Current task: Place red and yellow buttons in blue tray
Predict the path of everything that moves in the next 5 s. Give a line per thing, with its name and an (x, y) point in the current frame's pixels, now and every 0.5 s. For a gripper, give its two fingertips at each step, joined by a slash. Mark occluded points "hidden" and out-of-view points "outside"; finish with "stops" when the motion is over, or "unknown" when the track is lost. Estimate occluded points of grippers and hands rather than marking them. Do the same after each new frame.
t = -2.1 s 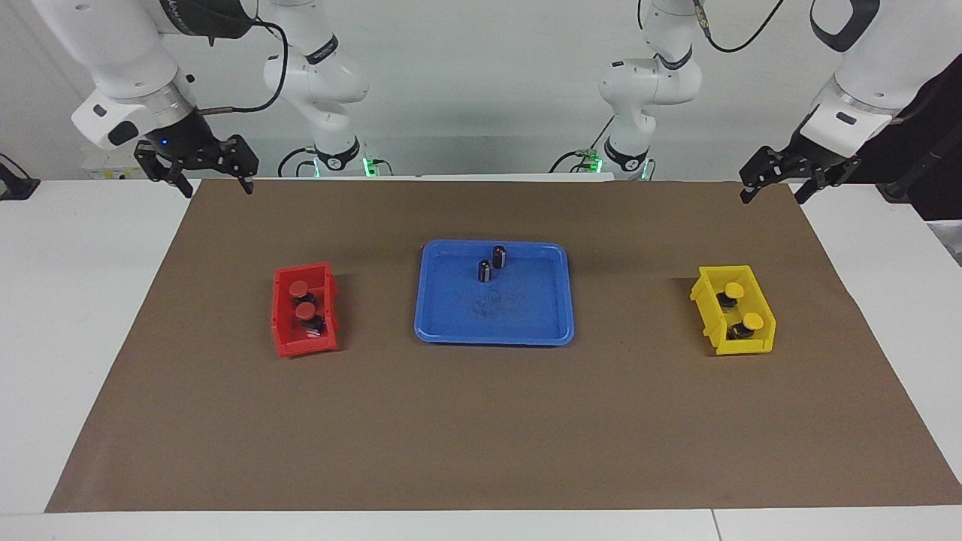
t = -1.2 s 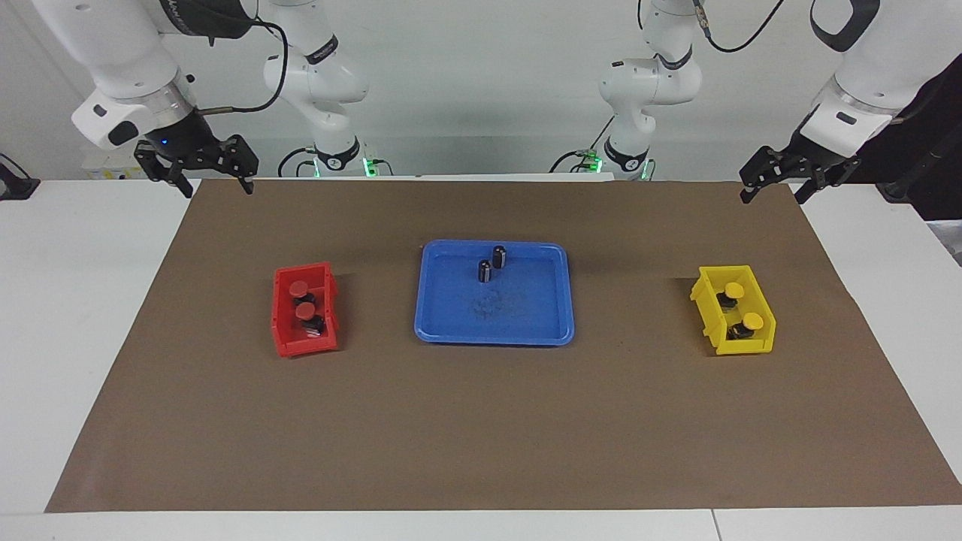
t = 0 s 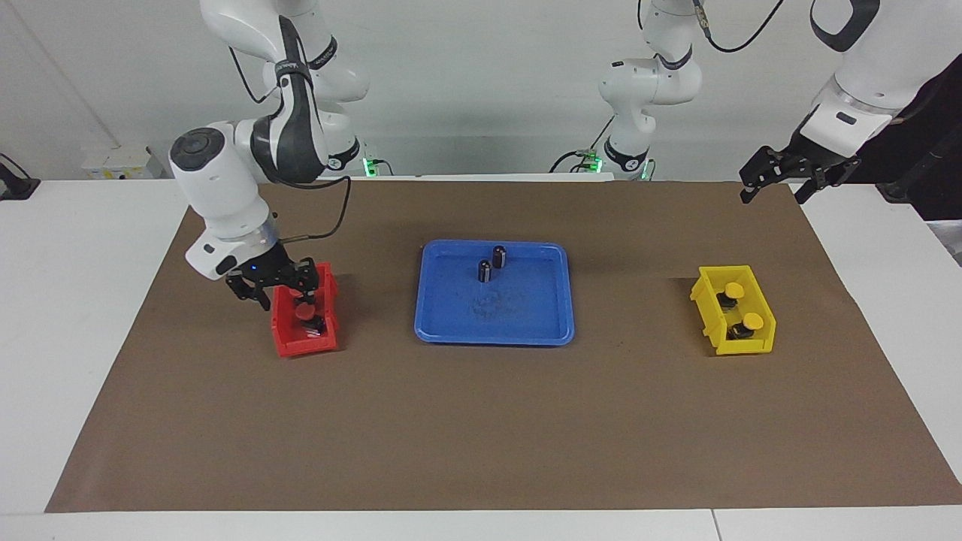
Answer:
red push button: (308, 319) (308, 319) (308, 319) (308, 319) (307, 315) (305, 291) (410, 289) (469, 296) (485, 298) stops
yellow push button: (746, 326) (746, 326) (746, 326) (746, 326) (746, 326) (746, 326) (746, 326) (746, 326) (759, 312) (690, 289) (565, 285)
robot's left gripper: (749, 199)/(799, 198) (748, 198)/(799, 198) (743, 197)/(793, 196) (740, 194)/(789, 193) (741, 195)/(789, 194) (773, 228)/(817, 225) (753, 312)/(781, 309) (741, 324)/(767, 320) (746, 322)/(763, 320) (709, 272)/(729, 269) (547, 279)/(565, 276)
robot's right gripper: (267, 307)/(309, 301) (289, 315)/(321, 311) (290, 318)/(320, 313) (293, 320)/(321, 315) (296, 318)/(315, 314) (295, 290)/(317, 287) (425, 284)/(445, 285) (480, 292)/(498, 293) (469, 295)/(499, 298) (365, 284)/(413, 288) (274, 276)/(317, 271)

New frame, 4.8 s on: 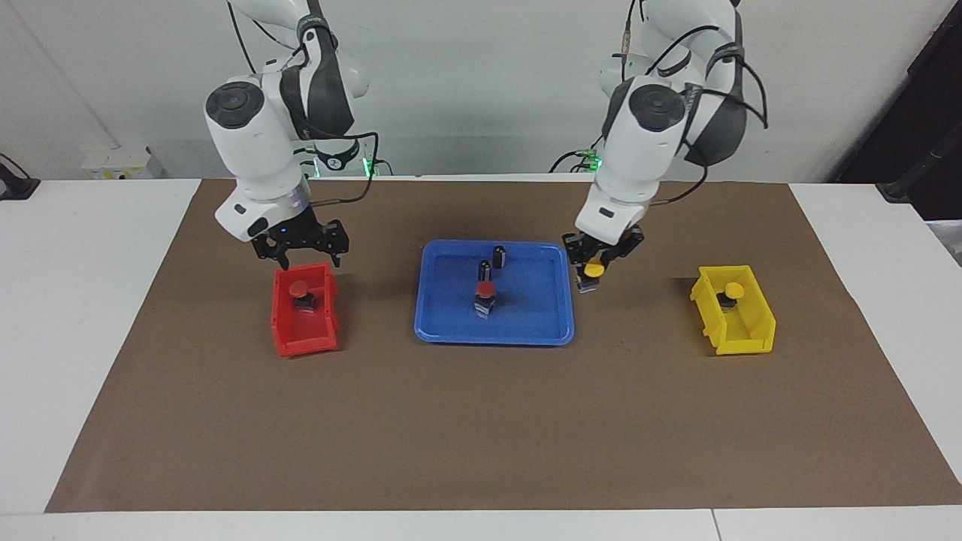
red push button: (302, 296) (302, 296) (302, 296) (300, 295) (297, 293) (331, 286) (398, 286) (436, 292) stops
yellow push button: (589, 277) (528, 299) (519, 304) stops
yellow push button: (731, 296) (731, 296) (731, 296) (731, 296) (731, 296) (731, 296) (731, 296) (745, 286) (723, 263) (582, 278) (546, 304)
robot's left gripper: (586, 272)/(605, 269) (519, 294)/(536, 292) (507, 305)/(533, 301) (566, 273)/(607, 265) (715, 272)/(752, 267) (732, 279)/(759, 277) (719, 289)/(745, 287) (724, 294)/(741, 292) (710, 258)/(729, 255) (559, 279)/(576, 276) (534, 305)/(551, 302)
robot's right gripper: (290, 268)/(337, 265) (277, 288)/(310, 283) (282, 296)/(312, 292) (286, 294)/(314, 290) (285, 294)/(304, 290) (297, 274)/(318, 271) (405, 285)/(425, 285) (430, 283)/(448, 283) (425, 290)/(448, 290) (379, 282)/(424, 285) (268, 222)/(318, 227)

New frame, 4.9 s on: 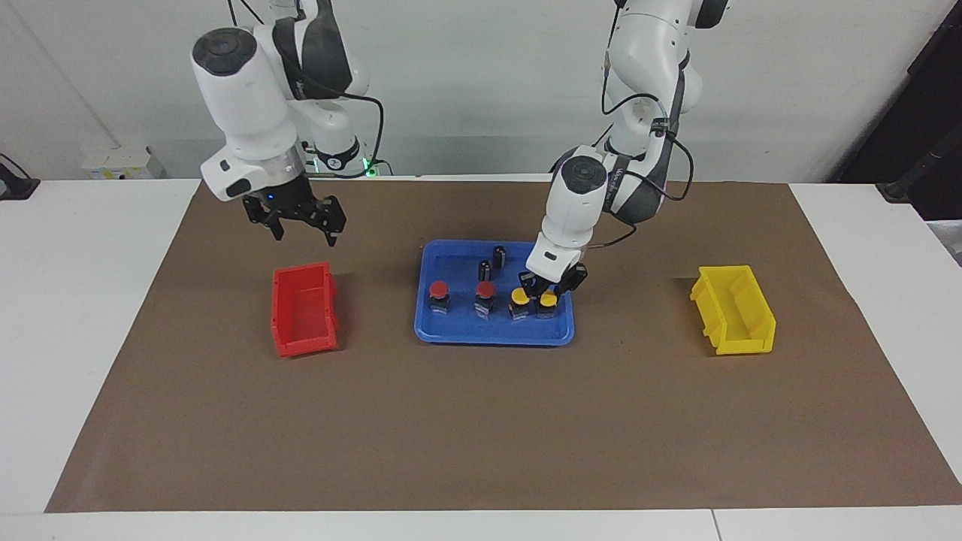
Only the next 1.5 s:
robot's left gripper: (536, 305)/(553, 302) (533, 305)/(569, 298) (599, 275)/(643, 267) (724, 205)/(772, 203)
robot's right gripper: (282, 237)/(331, 243) (246, 214)/(297, 217) (236, 223)/(288, 225) (233, 218)/(285, 219)

